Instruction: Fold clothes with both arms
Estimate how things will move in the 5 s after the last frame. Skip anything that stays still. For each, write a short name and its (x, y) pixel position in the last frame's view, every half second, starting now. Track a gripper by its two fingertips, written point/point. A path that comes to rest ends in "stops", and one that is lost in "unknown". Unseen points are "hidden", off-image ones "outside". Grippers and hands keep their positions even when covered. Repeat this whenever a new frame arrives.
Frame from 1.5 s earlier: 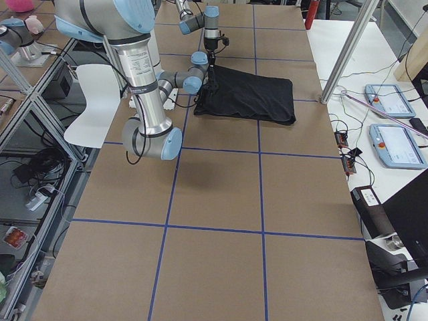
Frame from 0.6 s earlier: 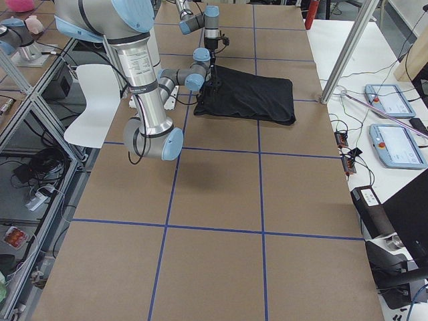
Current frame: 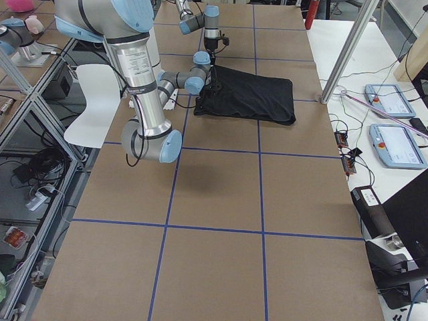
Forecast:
black garment: (245, 96) (245, 96) (245, 96) (245, 95) (245, 95) (245, 95) (246, 95) (246, 94) (241, 94) (231, 93) (220, 93)
robot's left gripper: (212, 73)/(212, 73) (211, 73)/(212, 73) (211, 73)/(212, 73) (212, 73)/(212, 73) (212, 73)/(212, 73) (212, 73)/(212, 73) (212, 73)/(212, 73) (212, 72)/(212, 73) (212, 69)/(212, 69) (200, 64)/(200, 65) (184, 60)/(184, 60)
robot's right gripper: (209, 98)/(202, 109) (208, 102)/(201, 112) (205, 104)/(198, 114) (205, 104)/(198, 113) (203, 106)/(198, 113) (203, 105)/(198, 112) (203, 106)/(200, 110) (203, 106)/(202, 107) (197, 99)/(196, 100) (184, 93)/(184, 94) (178, 86)/(178, 87)

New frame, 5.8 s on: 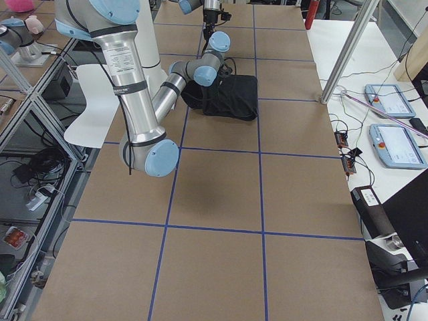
black garment: (220, 93) (225, 93) (230, 93) (233, 93) (236, 94) (238, 95) (240, 96) (242, 96) stops
robot's left gripper: (209, 51)/(209, 51) (224, 55)/(224, 55) (237, 60)/(238, 60) (243, 65)/(244, 65) (251, 68)/(251, 68) (257, 73)/(257, 73) (261, 76)/(262, 76) (260, 73)/(267, 74) (262, 70)/(271, 70) (258, 66)/(266, 67) (255, 63)/(262, 64)
robot's right gripper: (203, 80)/(203, 80) (226, 79)/(226, 79) (240, 84)/(239, 84) (248, 89)/(248, 89) (255, 100)/(255, 100) (258, 100)/(257, 101) (259, 99)/(259, 99) (268, 100)/(260, 106) (267, 93)/(257, 103) (258, 73)/(251, 85) (242, 71)/(238, 83)

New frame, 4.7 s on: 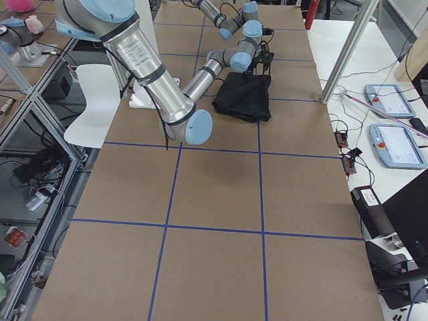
robot's right gripper: (254, 68)/(247, 81) (234, 74)/(233, 85) (227, 81)/(229, 89) (229, 84)/(233, 90) (228, 87)/(232, 92) (231, 91)/(232, 92) (233, 91)/(233, 91) (236, 91)/(236, 91) (238, 91)/(238, 91) stops

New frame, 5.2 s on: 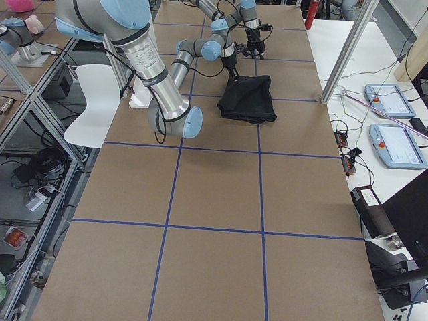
robot's left gripper: (254, 61)/(262, 62) (254, 61)/(262, 62) (254, 61)/(262, 62) (252, 50)/(256, 52) (253, 32)/(253, 36) (256, 15)/(254, 20) (258, 6)/(254, 12) (257, 4)/(254, 11) outside/(249, 6) outside/(244, 3) outside/(240, 5)
robot's right gripper: (236, 84)/(236, 84) (234, 83)/(235, 85) (236, 81)/(241, 87) (252, 83)/(256, 92) (267, 103)/(273, 114) (274, 129)/(281, 144) (270, 150)/(277, 168) (261, 169)/(265, 189) (242, 186)/(244, 208) (225, 197)/(226, 220) (220, 199)/(220, 223)

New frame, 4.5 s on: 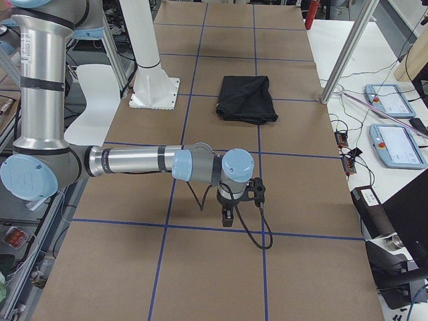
robot's right gripper: (224, 197)/(225, 221) (219, 200)/(219, 224) (216, 202)/(216, 226) (223, 199)/(224, 223) (226, 198)/(226, 222) (228, 199)/(225, 222) stops

